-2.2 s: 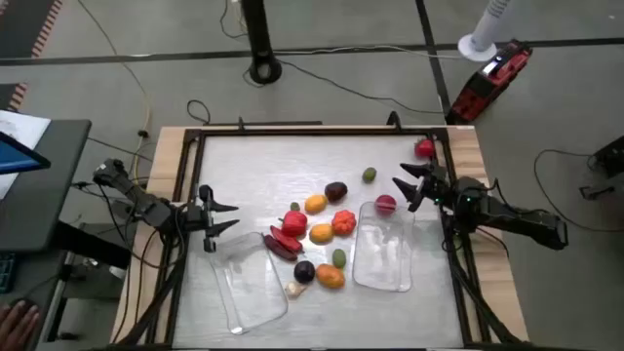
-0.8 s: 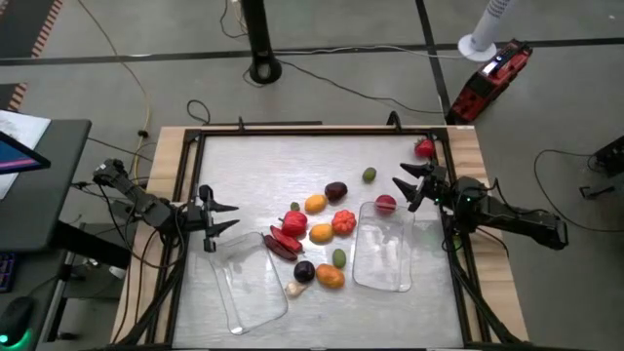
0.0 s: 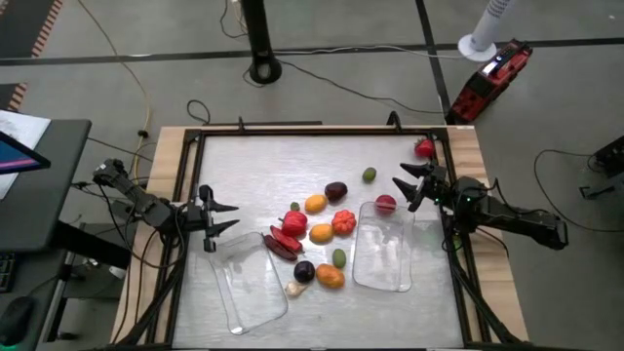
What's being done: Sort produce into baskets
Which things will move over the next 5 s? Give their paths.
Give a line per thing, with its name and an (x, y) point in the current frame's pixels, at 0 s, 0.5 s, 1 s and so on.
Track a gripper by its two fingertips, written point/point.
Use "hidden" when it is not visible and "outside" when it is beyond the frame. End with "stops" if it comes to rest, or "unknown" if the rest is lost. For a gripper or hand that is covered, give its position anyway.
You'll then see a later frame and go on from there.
robot's left gripper: (239, 210)/(240, 221) (239, 210)/(240, 221) (236, 206)/(237, 216) (237, 208)/(237, 216) (232, 220)/(228, 230) (223, 218)/(218, 228) (225, 193)/(225, 202) (224, 179)/(227, 189) (232, 179)/(235, 197) (257, 183)/(262, 201) (257, 179)/(261, 199)
robot's right gripper: (393, 179)/(400, 165) (393, 179)/(400, 165) (393, 179)/(400, 165) (393, 179)/(400, 165) (393, 178)/(400, 165) (394, 177)/(400, 166) (390, 181)/(397, 168) (371, 176)/(384, 162) (364, 174)/(378, 162) (364, 180)/(378, 168) (365, 178)/(373, 171)

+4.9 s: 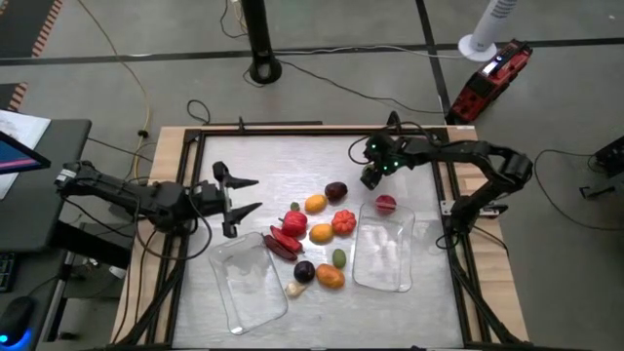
green lime: (369, 175) (360, 185) (378, 206) (372, 230) (372, 232) (372, 239) (372, 247) stops
red tomato with green stem: (385, 205) (385, 205) (385, 205) (385, 205) (385, 205) (386, 206) (385, 209) (386, 210) (387, 211) (386, 215) (385, 220)
clear plastic basket: (383, 247) (383, 247) (383, 247) (383, 247) (383, 247) (383, 257) (383, 265) stops
robot's right gripper: (365, 178)/(374, 169) (355, 180)/(361, 171) (384, 217)/(390, 203) (391, 217)/(402, 198) (390, 192)/(404, 181) (376, 207)/(385, 193) (380, 216)/(387, 199) (382, 216)/(390, 196) (388, 221)/(394, 201) (385, 217)/(390, 202) (382, 212)/(386, 195)

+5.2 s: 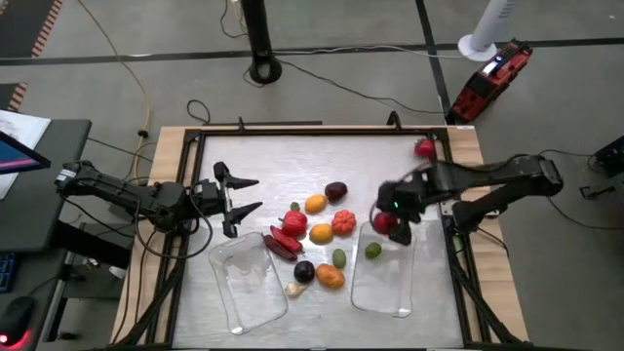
red tomato with green stem: (384, 222) (390, 244) (394, 251) (394, 266) (393, 277) (391, 272) stops
red pomegranate: (424, 148) (424, 148) (424, 148) hidden hidden (424, 148) (424, 148) (424, 151) (413, 160) (392, 194) (377, 240)
robot's right gripper: (387, 234)/(390, 216) (389, 249)/(395, 225) (403, 204)/(414, 184) (408, 159)/(426, 146) (408, 163)/(427, 150) (408, 159)/(425, 143) (415, 160)/(428, 142) (418, 163)/(428, 144) (413, 167)/(423, 151) (381, 201)/(390, 184) (375, 250)/(378, 228)

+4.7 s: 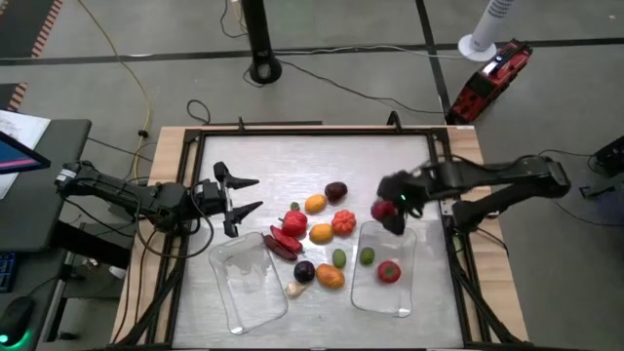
red pomegranate: (383, 210) (386, 243) (394, 249) (386, 252) stops
red bell pepper: (293, 223) (293, 223) (293, 223) (293, 223) (293, 223) (293, 223) (291, 223) (287, 222) (276, 235) (259, 259) (253, 273)
robot's left gripper: (259, 182)/(263, 201) (258, 179)/(263, 197) (275, 189)/(280, 205) (297, 205)/(299, 221) (306, 208)/(309, 224) (303, 206)/(306, 228) (299, 209)/(300, 230) (293, 212)/(293, 230) (307, 214)/(305, 232) (268, 247)/(270, 269) (280, 207)/(286, 231)
robot's right gripper: (378, 220)/(384, 201) (375, 256)/(379, 231) (371, 230)/(375, 204) (354, 192)/(360, 166) (355, 189)/(361, 163) (358, 189)/(364, 163) (358, 188)/(364, 162) (358, 188)/(364, 163) (358, 184)/(366, 158) stops

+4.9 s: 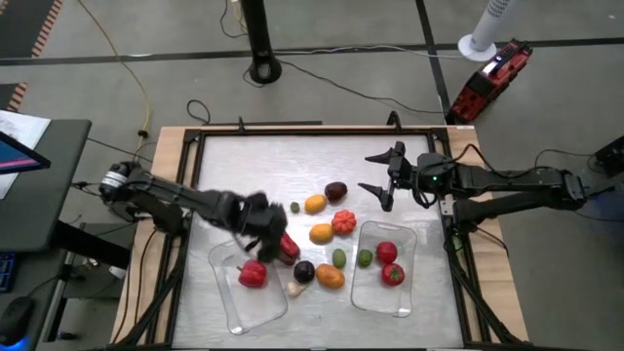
small strawberry with green top: (294, 207) hidden hidden hidden hidden hidden (358, 238) hidden (366, 296) stops
robot's left gripper: (275, 216)/(281, 242) (295, 193)/(299, 214) (295, 194)/(300, 213) (293, 199)/(296, 209) (299, 206)/(300, 211) (339, 219)/(340, 225) (374, 236)/(374, 242) (380, 238)/(378, 255) (359, 224)/(357, 241) (338, 197)/(340, 212) (335, 173)/(342, 193)
robot's right gripper: (358, 183)/(366, 158) (359, 184)/(366, 159) (359, 185)/(366, 160) (359, 185)/(366, 160) (365, 181)/(374, 157) (386, 170)/(396, 147) (386, 170)/(395, 147) (385, 171)/(395, 148) (385, 173)/(395, 150) (385, 172)/(394, 149) (378, 173)/(388, 149)

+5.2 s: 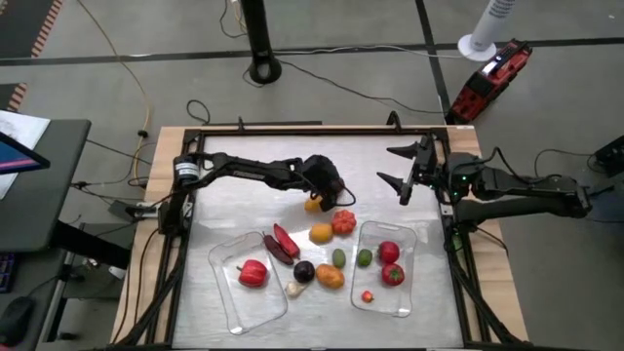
red tomato with green stem: (392, 274) (392, 274) (392, 274) (392, 275) (393, 279) (391, 291) stops
dark avocado: (334, 188) (346, 191) (361, 204) (376, 239) (380, 260) (381, 267) stops
yellow mango: (315, 204) (315, 204) (315, 204) hidden (315, 204) hidden (315, 203) (322, 202) (346, 205) (369, 225) (376, 239)
robot's left gripper: (332, 176)/(339, 195) (337, 181)/(341, 193) (358, 190)/(360, 204) (370, 227)/(367, 245) (354, 209)/(353, 234) (327, 189)/(333, 207) (313, 192)/(321, 208) (318, 197)/(321, 205) (346, 200)/(348, 214) (370, 217)/(371, 231) (375, 239)/(374, 257)
robot's right gripper: (378, 173)/(388, 149) (378, 173)/(388, 149) (386, 171)/(396, 148) stops

